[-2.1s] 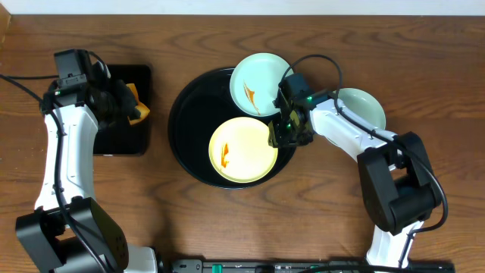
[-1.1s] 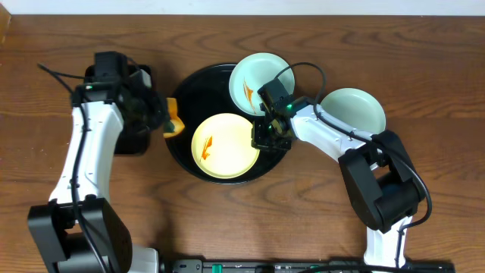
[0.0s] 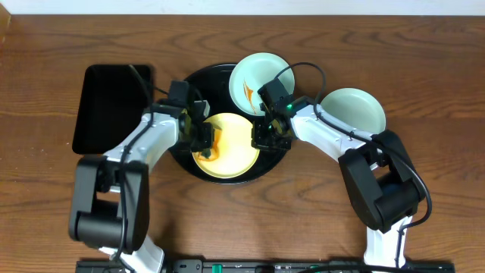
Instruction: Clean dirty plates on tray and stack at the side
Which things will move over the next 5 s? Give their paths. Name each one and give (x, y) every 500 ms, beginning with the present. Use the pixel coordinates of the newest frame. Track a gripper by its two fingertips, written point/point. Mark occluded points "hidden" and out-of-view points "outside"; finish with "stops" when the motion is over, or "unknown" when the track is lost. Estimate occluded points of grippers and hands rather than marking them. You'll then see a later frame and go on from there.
orange and green sponge: (210, 145) (210, 149) (209, 152) (212, 151) (214, 139) (210, 133) (211, 118) (170, 109) stops
yellow plate: (225, 146) (225, 146) (225, 146) (225, 146) (225, 146) (225, 146) (224, 145) (220, 141) (221, 131) (229, 117) (238, 98)
robot's left gripper: (207, 145)/(208, 145) (216, 148)/(217, 148) (206, 133)/(208, 133) (208, 159)/(209, 159) (208, 134)/(209, 134) (211, 148)/(212, 148) (202, 109)/(203, 109) (164, 110)/(165, 109) stops
robot's right gripper: (257, 146)/(257, 146) (257, 146)/(257, 146) (256, 146)/(256, 146) (256, 146)/(256, 146) (256, 146)/(256, 146) (256, 146)/(256, 146) (256, 146)/(256, 146) (251, 138)/(251, 138) (252, 119)/(252, 119) (259, 107)/(259, 107) (272, 90)/(272, 90)

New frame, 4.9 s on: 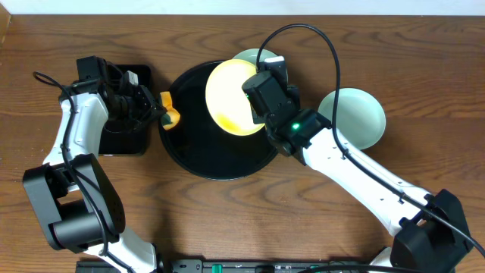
yellow plate: (238, 98) (240, 98) (236, 96) (236, 96) (230, 113) (227, 124) (266, 99) (318, 95) (349, 111) (352, 119) (352, 119)
robot's right gripper: (271, 90)/(271, 90) (269, 90)/(269, 90) (263, 90)/(263, 90) (261, 89)/(261, 89) (257, 95)/(257, 95) (256, 104)/(256, 104) (290, 86)/(290, 86) (365, 86)/(365, 86) (389, 113)/(389, 113) (360, 105)/(395, 116) (306, 54)/(340, 56)

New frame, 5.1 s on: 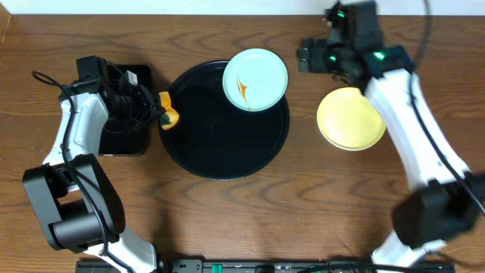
orange and green sponge: (167, 111) (169, 114) (171, 115) (171, 115) (175, 116) (187, 118) (201, 122) (215, 126) (211, 119) (210, 114) (218, 116)
pale green plate: (255, 80) (255, 80) (246, 86) (235, 120) (226, 127) (224, 126) (223, 124) stops
robot's left gripper: (162, 111)/(163, 111) (164, 114)/(165, 114) (164, 115)/(165, 115) (164, 115)/(165, 115) (167, 116)/(168, 115) (179, 116)/(180, 115) (193, 108)/(194, 108) (206, 128)/(208, 128) (209, 114)/(210, 114) (199, 126)/(200, 125) (217, 119)/(218, 119)
robot's right gripper: (295, 53)/(324, 55) (281, 70)/(298, 71) (276, 82)/(276, 82) (266, 114)/(266, 114) (253, 113)/(256, 113) (253, 118)/(253, 118) stops

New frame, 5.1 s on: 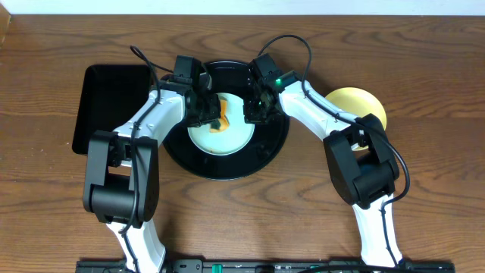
orange and green sponge: (220, 117) (211, 120) (221, 130) (183, 112) (177, 108) stops
pale green plate: (221, 124) (221, 124) (221, 124) (221, 124) (219, 124) (217, 121) (219, 120) (224, 116) (228, 111) (231, 96) (239, 78)
robot's left gripper: (214, 115)/(215, 115) (198, 125)/(199, 124) (215, 129)/(217, 129) (171, 108)/(172, 107) stops
robot's right gripper: (251, 119)/(251, 119) (251, 119)/(251, 119) (251, 119)/(251, 119) (241, 118)/(251, 119) (241, 115)/(249, 116) (247, 117)/(247, 117) (250, 117)/(250, 117) (259, 101)/(259, 101) (255, 95)/(255, 95) (255, 85)/(255, 85) (268, 62)/(268, 62)

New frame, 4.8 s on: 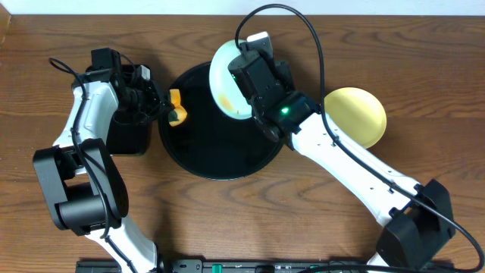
pale green plate: (238, 80) (242, 77) (243, 81) (245, 85) (262, 95) (279, 105) (298, 108) (298, 108) (311, 113) (329, 114) (348, 117)
robot's right gripper: (267, 64)/(267, 64) (259, 63)/(259, 63) (254, 66)/(254, 66) (254, 69)/(254, 69) (264, 82)/(264, 82) (312, 85)/(312, 85) (375, 93)/(375, 93) (328, 102)/(340, 105) (327, 115)/(335, 117) (346, 124)/(355, 126) (353, 128)/(367, 133)

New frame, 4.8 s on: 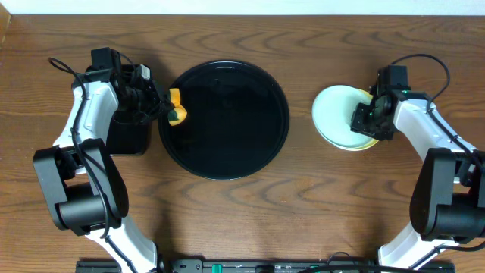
orange and green sponge: (177, 108) (177, 108) (162, 111) (137, 114) (126, 117) stops
robot's left gripper: (171, 107)/(172, 107) (171, 107)/(172, 107) (173, 116)/(174, 116) (112, 96)/(114, 95) (99, 108)/(125, 98) (105, 106)/(135, 92) (109, 107)/(139, 93) stops
robot's right gripper: (354, 127)/(367, 132) (339, 92)/(367, 99) (306, 93)/(340, 93) (305, 93)/(339, 93) (306, 96)/(339, 96) (313, 94)/(349, 93) (345, 109)/(391, 102) (360, 113)/(408, 111) (359, 132)/(402, 131) (348, 151)/(388, 148) (345, 157)/(384, 154)

